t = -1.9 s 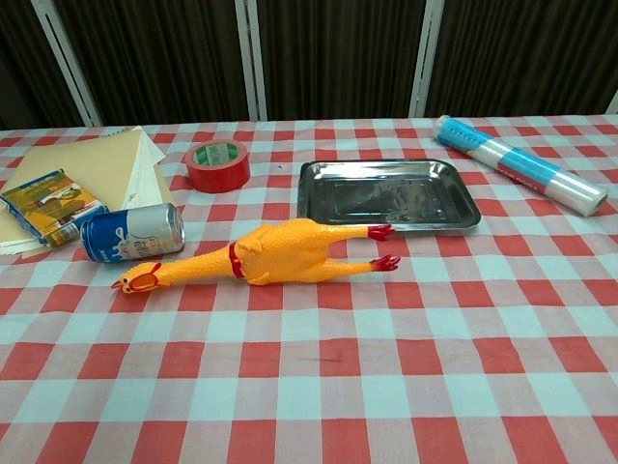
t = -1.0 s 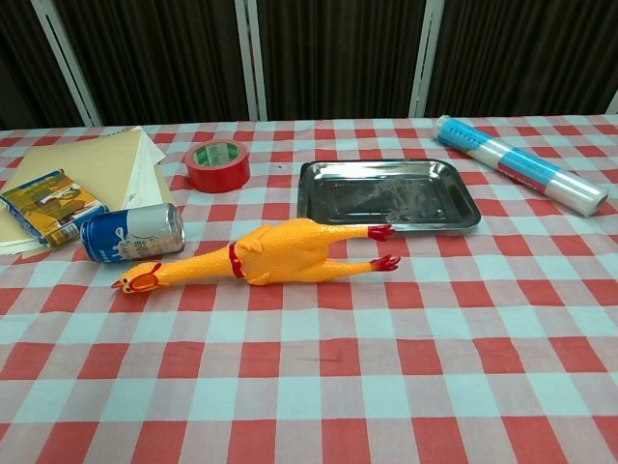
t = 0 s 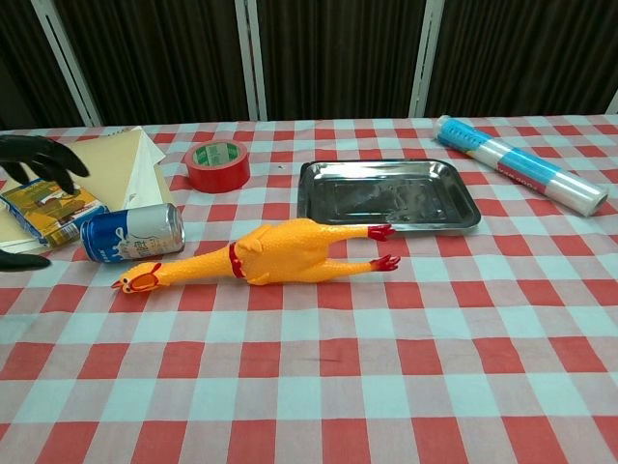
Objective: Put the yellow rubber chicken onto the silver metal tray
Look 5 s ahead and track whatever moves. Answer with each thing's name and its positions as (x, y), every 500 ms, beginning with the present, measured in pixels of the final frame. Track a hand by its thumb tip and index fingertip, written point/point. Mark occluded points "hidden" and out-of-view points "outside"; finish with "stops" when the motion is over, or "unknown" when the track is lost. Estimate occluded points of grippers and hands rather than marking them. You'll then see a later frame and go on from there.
yellow rubber chicken: (267, 255) (267, 255) (267, 255) (266, 260) (263, 263) (260, 253) (265, 236) (284, 179) (330, 153) (396, 148) (433, 152)
left robot hand: (49, 262)/(88, 175) (150, 285)/(170, 210) (207, 302)/(215, 232) (225, 307)/(226, 250) (219, 302)/(217, 263) (210, 283)/(208, 259) (210, 251)/(209, 234) (210, 186)/(214, 167) (243, 136)/(255, 101) (311, 108)/(326, 75) (350, 106)/(364, 83)
right robot hand: outside outside outside outside outside outside outside outside outside (612, 210)/(520, 87) (581, 204)/(493, 94)

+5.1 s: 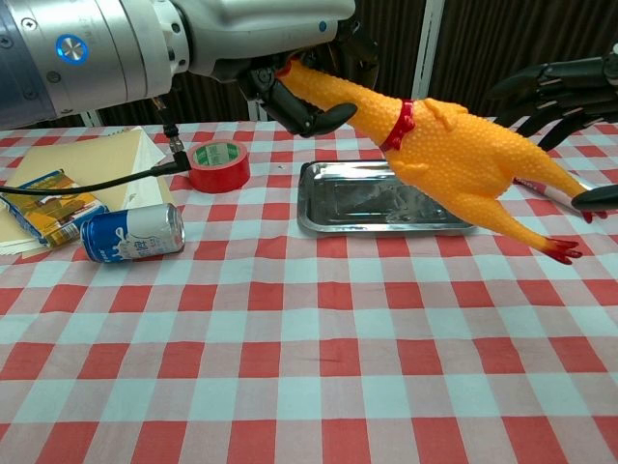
yellow rubber chicken: (438, 154) (470, 158) (489, 161) (492, 161) (489, 162) (489, 160) (483, 160) (489, 157) (490, 153) (479, 157) (477, 160)
left robot hand: (355, 107)/(370, 85) (391, 112)/(406, 82) (412, 117)/(424, 88) (415, 116)/(428, 87) (412, 119)/(425, 89) (405, 116)/(415, 89) (401, 118)/(412, 92) (401, 132)/(414, 105) (400, 127)/(412, 100) stops
right robot hand: (573, 202)/(487, 96) (521, 205)/(454, 104) (507, 193)/(455, 109) (505, 190)/(480, 114) (498, 190)/(475, 114) (514, 193)/(483, 112) (521, 195)/(492, 120) (522, 188)/(494, 117) (526, 185)/(495, 110) (542, 198)/(494, 110) (542, 204)/(492, 110)

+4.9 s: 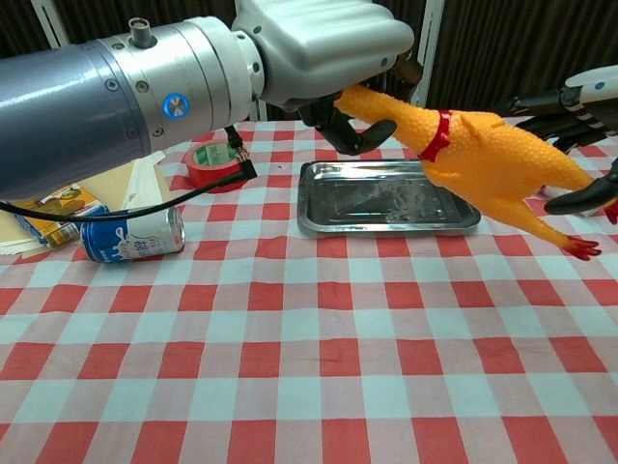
yellow rubber chicken: (474, 160) (488, 161) (493, 151) (485, 139) (466, 129) (418, 110) (356, 113) (384, 144) (391, 167) (388, 188) (388, 188)
left robot hand: (395, 124)/(408, 97) (412, 121)/(423, 94) (419, 116)/(428, 89) (411, 108)/(420, 81) (391, 96)/(399, 70) (345, 90)/(346, 64) (301, 109)/(294, 85) (339, 146)/(332, 129) (355, 166)/(343, 141) (353, 168)/(326, 98) (250, 131)/(239, 45)
right robot hand: (545, 207)/(491, 111) (529, 191)/(497, 106) (520, 172)/(498, 98) (531, 163)/(499, 84) (576, 166)/(523, 72) (609, 162)/(554, 72) outside outside outside outside outside

